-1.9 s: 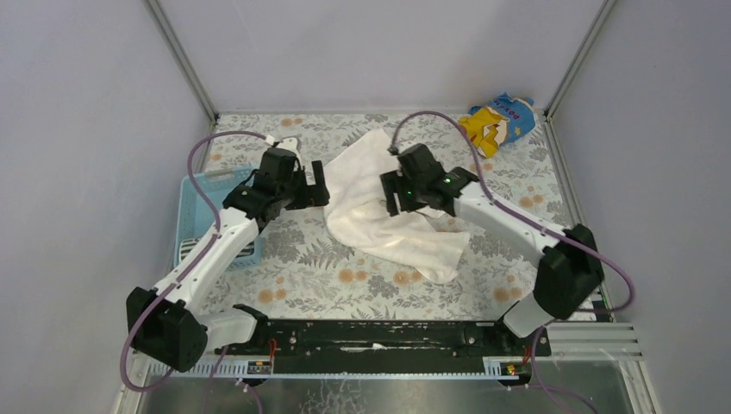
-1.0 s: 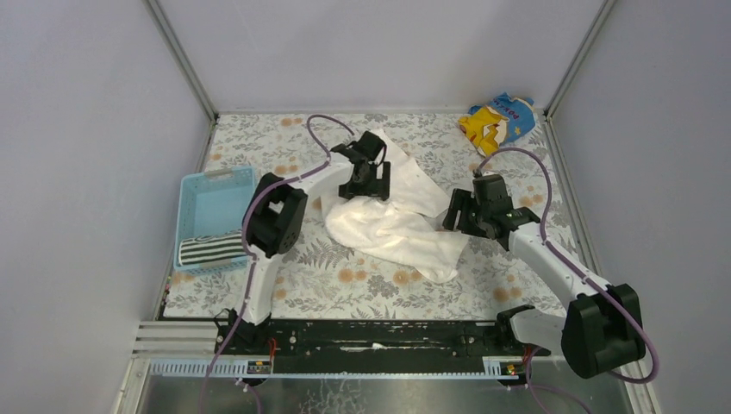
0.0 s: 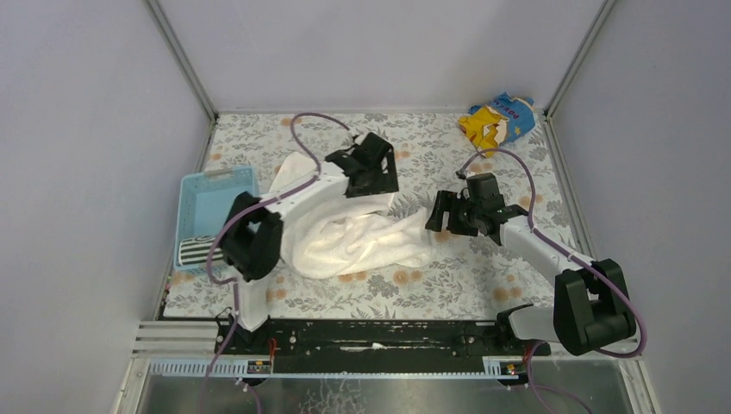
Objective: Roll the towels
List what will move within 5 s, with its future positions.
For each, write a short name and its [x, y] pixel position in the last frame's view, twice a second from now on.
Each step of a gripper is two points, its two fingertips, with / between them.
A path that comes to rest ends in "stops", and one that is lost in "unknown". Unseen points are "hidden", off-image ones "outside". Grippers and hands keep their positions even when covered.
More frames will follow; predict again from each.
white towel: [339, 224] [339, 224] [339, 224] [339, 224] [339, 224] [340, 226] [341, 227] [345, 217] [369, 157] [408, 161] [399, 200]
robot's left gripper: [359, 193]/[389, 188] [374, 195]/[399, 195] [379, 190]/[387, 190] [341, 149]/[346, 148] [345, 171]/[363, 169] [368, 191]/[387, 192] [370, 187]/[383, 188] [350, 173]/[352, 173] [283, 78]/[284, 77] [283, 150]/[284, 149] [277, 220]/[279, 219]
robot's right gripper: [426, 226]/[450, 229] [428, 234]/[451, 237] [423, 232]/[446, 235] [405, 209]/[426, 211] [413, 218]/[417, 218] [421, 237]/[421, 237] [420, 239]/[420, 239] [430, 217]/[430, 217] [506, 100]/[506, 100] [531, 169]/[531, 169] [538, 215]/[550, 226]

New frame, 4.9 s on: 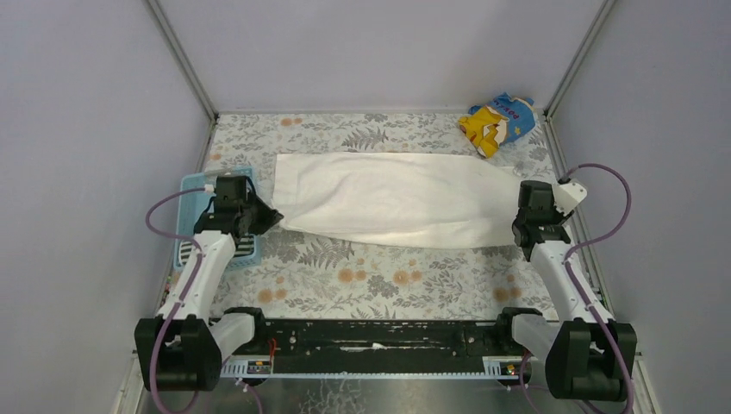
white towel: [400, 199] [393, 205] [391, 208] [391, 208] [391, 208] [392, 210] [394, 212] [395, 213] [395, 222] [395, 239] [395, 239]
robot's left gripper: [278, 217]/[279, 215] [260, 233]/[273, 220] [302, 223]/[325, 214] [356, 221]/[381, 221] [393, 228]/[403, 233] [403, 265]/[407, 269] [409, 281]/[424, 297] [339, 202]/[362, 203] [326, 243]/[348, 240] [318, 230]/[346, 224] [297, 203]/[324, 198]
robot's right gripper: [536, 214]/[547, 224] [512, 204]/[536, 221] [463, 203]/[489, 213] [459, 210]/[487, 216] [467, 211]/[496, 219] [474, 207]/[504, 216] [479, 194]/[508, 204] [465, 198]/[492, 208] [474, 218]/[500, 233] [489, 206]/[516, 222] [486, 175]/[513, 184]

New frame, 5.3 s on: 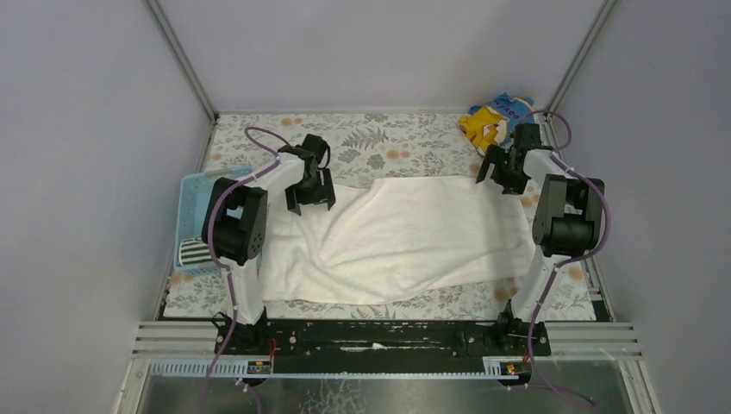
robot's right gripper: [478, 181]/[503, 191] [496, 190]/[519, 206] [510, 173]/[537, 184] [514, 190]/[542, 194] [516, 191]/[543, 195] [515, 183]/[540, 188] [517, 180]/[534, 182] [515, 187]/[532, 189] [514, 188]/[531, 191] [519, 189]/[529, 190] [523, 189]/[523, 189]

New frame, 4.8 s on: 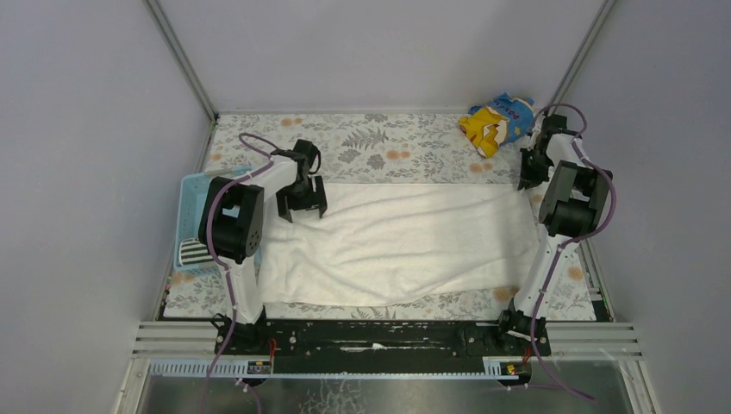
white towel: [395, 241] [399, 239] [400, 238] [403, 236] [403, 236] [403, 236] [404, 235] [407, 210] [408, 168] [410, 186] [413, 224]
robot's left gripper: [289, 220]/[316, 215] [270, 190]/[297, 182] [271, 183]/[290, 178] [274, 183]/[291, 179] [273, 185]/[290, 180] [278, 184]/[288, 180] [286, 180]/[287, 180] [273, 147]/[274, 147] [235, 118]/[237, 117] [196, 126]/[198, 125] [261, 167]/[262, 167]
robot's right gripper: [521, 189]/[522, 189] [530, 188]/[530, 188] [532, 187]/[532, 187] [535, 184]/[535, 184] [536, 183]/[537, 184] [537, 183]/[537, 183] [537, 183]/[537, 183] [544, 163]/[544, 163] [592, 117]/[592, 117] [636, 128]/[636, 128] [571, 164]/[571, 164]

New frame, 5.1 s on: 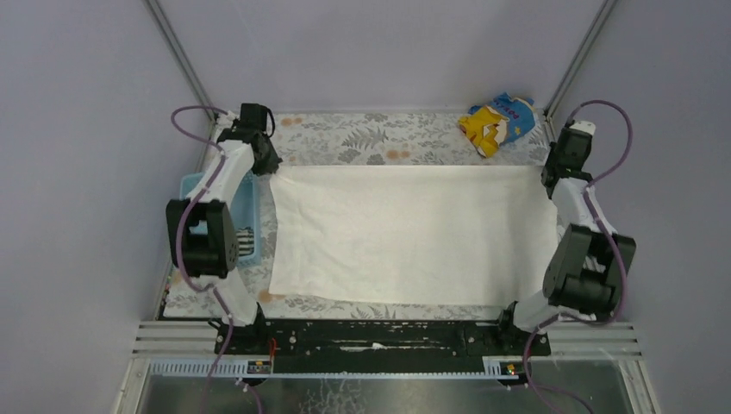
white towel: [413, 233] [411, 222] [411, 212] [409, 212] [406, 204] [404, 195] [403, 199] [403, 211] [402, 217] [403, 203] [402, 200]
robot's left gripper: [267, 171]/[268, 170] [280, 159]/[281, 159] [274, 156]/[275, 155] [266, 160]/[267, 159] [264, 138]/[265, 137] [262, 133]/[263, 133] [254, 146]/[255, 145] [252, 185]/[252, 184] [257, 187]/[257, 186] [258, 148]/[259, 148] [260, 138]/[260, 138]
robot's right gripper: [561, 172]/[561, 172] [539, 170]/[539, 170] [537, 159]/[537, 159] [551, 158]/[551, 158] [536, 154]/[537, 154] [533, 136]/[533, 136] [541, 143]/[542, 143] [552, 181]/[552, 181] [548, 188]/[548, 188] [550, 158]/[550, 158] [545, 151]/[546, 151]

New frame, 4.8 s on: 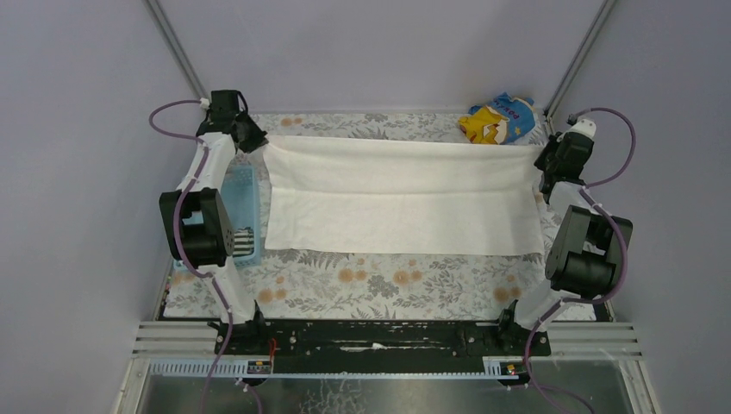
white towel: [402, 197] [403, 205] [403, 215] [403, 221] [403, 222] [403, 222] [404, 224] [409, 226] [409, 226] [408, 226] [393, 224]
blue plastic basket: [218, 220] [218, 220] [218, 220] [218, 220] [216, 221] [213, 223] [211, 224] [198, 230] stops
rolled striped towel: [217, 246] [217, 246] [217, 246] [217, 246] [218, 248] [218, 249] [216, 250] [196, 257] stops
robot's left gripper: [259, 141]/[260, 140] [261, 154]/[262, 153] [259, 179]/[260, 178] [261, 201]/[262, 200] [261, 211]/[261, 210] [259, 210]/[260, 209] [260, 219]/[261, 218] [243, 226]/[248, 217] [247, 219]/[258, 202] [304, 221]/[322, 209] [281, 221]/[296, 205]
robot's right gripper: [547, 153]/[547, 153] [549, 163]/[549, 163] [556, 183]/[556, 183] [553, 208]/[553, 208] [551, 221]/[551, 221] [553, 223]/[554, 223] [552, 233]/[552, 233] [558, 235]/[568, 247] [535, 217]/[548, 230] [506, 212]/[521, 221] [510, 192]/[527, 200]

